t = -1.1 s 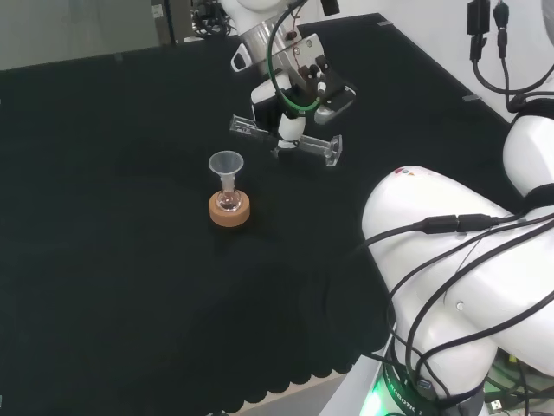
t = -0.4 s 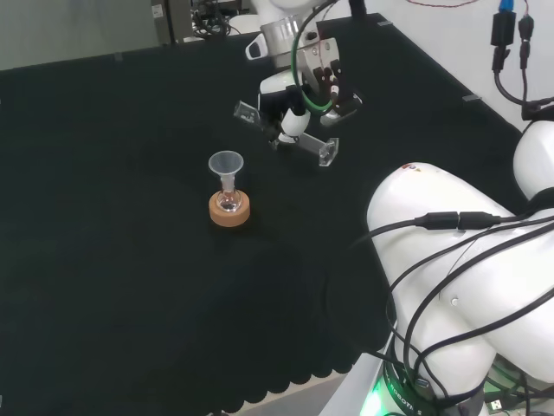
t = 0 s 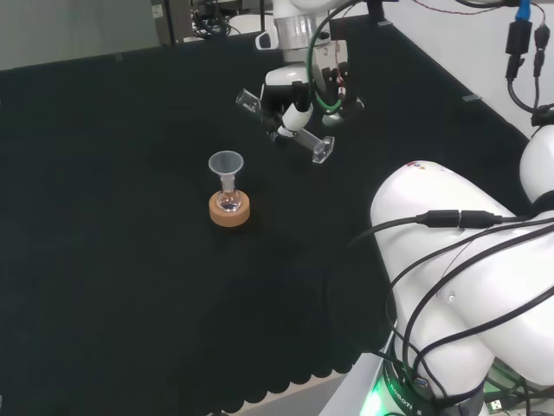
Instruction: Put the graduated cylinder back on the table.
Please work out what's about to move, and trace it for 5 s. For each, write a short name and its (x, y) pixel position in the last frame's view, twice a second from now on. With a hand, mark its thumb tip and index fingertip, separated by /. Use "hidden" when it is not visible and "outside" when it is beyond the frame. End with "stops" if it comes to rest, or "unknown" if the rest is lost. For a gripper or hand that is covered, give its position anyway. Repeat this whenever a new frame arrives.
clear glass graduated cylinder: (283, 125) (276, 117) (274, 119) (272, 121) (268, 124) (264, 128) (264, 131) (265, 133) (265, 135) (266, 136) (271, 133)
five-fingered robot hand: (271, 136)/(262, 118) (263, 127)/(258, 108) (261, 128)/(256, 107) (259, 130)/(255, 110) (255, 133)/(252, 114) (252, 136)/(248, 119) (252, 138)/(249, 121) (252, 140)/(249, 124) (251, 143)/(249, 127) (252, 144)/(250, 128) (258, 142)/(254, 125)

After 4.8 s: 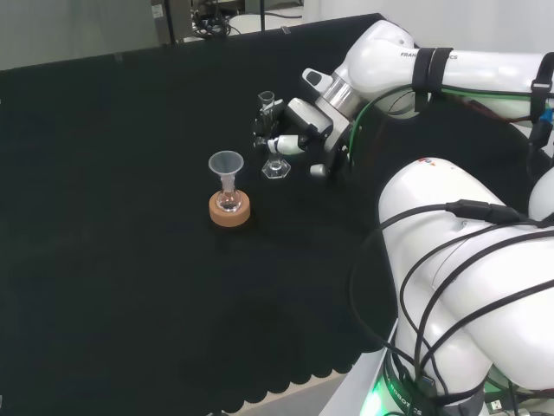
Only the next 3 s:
five-fingered robot hand: (257, 143)/(255, 127) (259, 140)/(253, 123) (260, 138)/(253, 121) (261, 135)/(254, 111) (264, 127)/(259, 94) (272, 109)/(269, 67) (284, 86)/(281, 39)

